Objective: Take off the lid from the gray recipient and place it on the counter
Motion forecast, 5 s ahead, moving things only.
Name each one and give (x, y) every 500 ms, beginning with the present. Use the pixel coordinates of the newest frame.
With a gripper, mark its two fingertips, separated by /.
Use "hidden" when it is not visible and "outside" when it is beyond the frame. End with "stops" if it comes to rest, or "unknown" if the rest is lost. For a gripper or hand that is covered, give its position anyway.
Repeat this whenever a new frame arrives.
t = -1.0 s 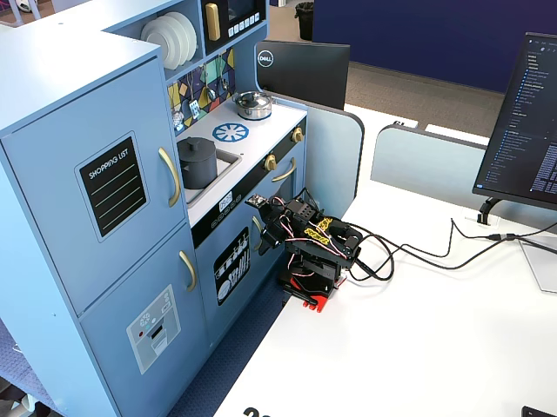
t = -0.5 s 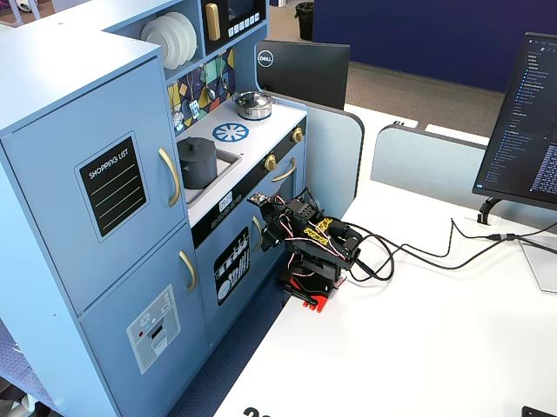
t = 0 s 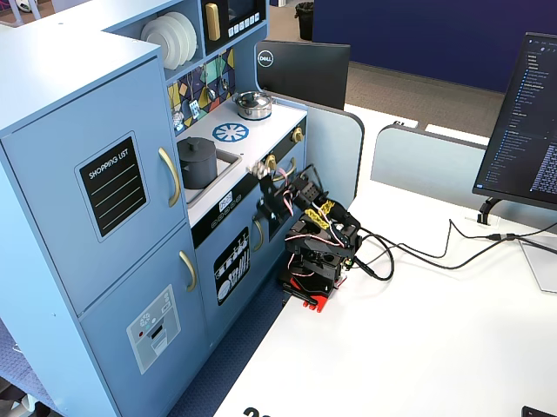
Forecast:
gray pot lid: (195, 149) (195, 149) (195, 149) (195, 149) (195, 149) (195, 149) (194, 128) (217, 129) (240, 129) (245, 134) (245, 141)
black robot gripper: (255, 219)/(255, 215) (215, 155)/(224, 149) (205, 153)/(214, 147) (195, 152)/(203, 145) (184, 150)/(193, 142) (184, 148)/(187, 144) (186, 125)/(189, 123) (210, 125)/(213, 123) (235, 124)/(238, 123) (238, 130)/(242, 128) (237, 137)/(240, 134)

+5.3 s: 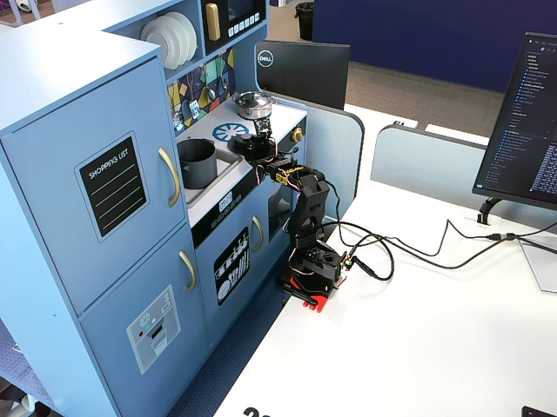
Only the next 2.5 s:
black robot gripper: (236, 141)/(239, 138) (233, 141)/(245, 136) (233, 126)/(251, 128) (243, 170)/(252, 166) (254, 218)/(258, 215) (263, 256)/(262, 254)

